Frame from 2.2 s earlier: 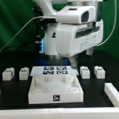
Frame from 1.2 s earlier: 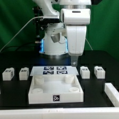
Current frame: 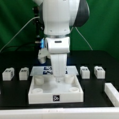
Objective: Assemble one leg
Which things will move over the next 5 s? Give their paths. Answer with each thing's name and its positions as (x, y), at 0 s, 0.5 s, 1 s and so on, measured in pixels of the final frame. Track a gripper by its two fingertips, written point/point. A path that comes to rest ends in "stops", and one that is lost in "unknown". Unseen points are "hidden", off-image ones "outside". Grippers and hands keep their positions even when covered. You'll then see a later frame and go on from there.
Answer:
white square tabletop: (56, 89) (56, 89) (55, 90) (55, 90) (62, 92) (77, 96) (86, 97) stops
gripper: (59, 82)/(57, 74) (55, 83)/(54, 75) (54, 80)/(54, 78) (54, 79)/(54, 79) (58, 80)/(57, 79) (75, 85)/(75, 84) (81, 86)/(81, 85) (81, 87)/(80, 84) (82, 90)/(79, 82) (81, 90)/(79, 82) (83, 77)/(85, 70)

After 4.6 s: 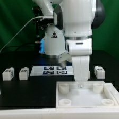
gripper: (81, 90)/(79, 82) (84, 74)/(89, 68) (89, 72)/(104, 67) (97, 71)/(114, 68) (98, 70)/(114, 68) (96, 67)/(112, 66) (96, 68)/(113, 67) (93, 70)/(109, 69) (93, 71)/(108, 70) (96, 71)/(105, 70) (97, 70)/(104, 70)

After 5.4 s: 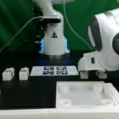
white table leg with tags: (101, 73) (104, 62) (104, 48) (104, 49) (111, 47) (114, 51) (114, 58) (115, 65) (111, 75) (109, 83) (110, 87)
gripper: (97, 70)/(104, 70) (99, 61)/(106, 60) (98, 48)/(106, 47) (100, 49)/(109, 48) (106, 49)/(116, 47) (107, 49)/(117, 47) (111, 62)/outside (109, 69)/(118, 67) (105, 77)/(115, 76) (103, 85)/(113, 84) (102, 88)/(112, 86)

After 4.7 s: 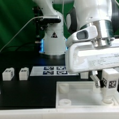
white table leg with tags: (110, 85) (110, 88) (110, 90) (110, 90) (110, 90) (110, 90) (110, 90) (110, 90) (111, 90) (111, 89) (110, 90)
gripper: (103, 87)/(113, 85) (102, 90)/(112, 88) (104, 93)/(113, 91) (100, 94)/(116, 91) (98, 94)/(118, 91) (97, 85)/(118, 82) (97, 77)/(118, 73) (103, 81)/outside (103, 86)/outside (107, 84)/(118, 84) (107, 84)/(118, 87)

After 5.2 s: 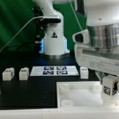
gripper: (107, 86)/(117, 89) (112, 86)/(118, 90) (106, 84)/outside (101, 85)/outside (103, 88)/outside (107, 87)/(118, 86) (106, 87)/(118, 89) (107, 86)/(113, 91) (109, 86)/(114, 91) (106, 84)/outside (100, 88)/outside

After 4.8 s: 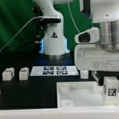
gripper: (104, 86)/outside (98, 90)/outside (105, 88)/(116, 87) (103, 88)/(114, 89) (103, 86)/(110, 90) (106, 86)/(109, 90) (107, 84)/outside (102, 86)/outside (103, 87)/outside (107, 87)/(118, 88) (109, 87)/(117, 90)

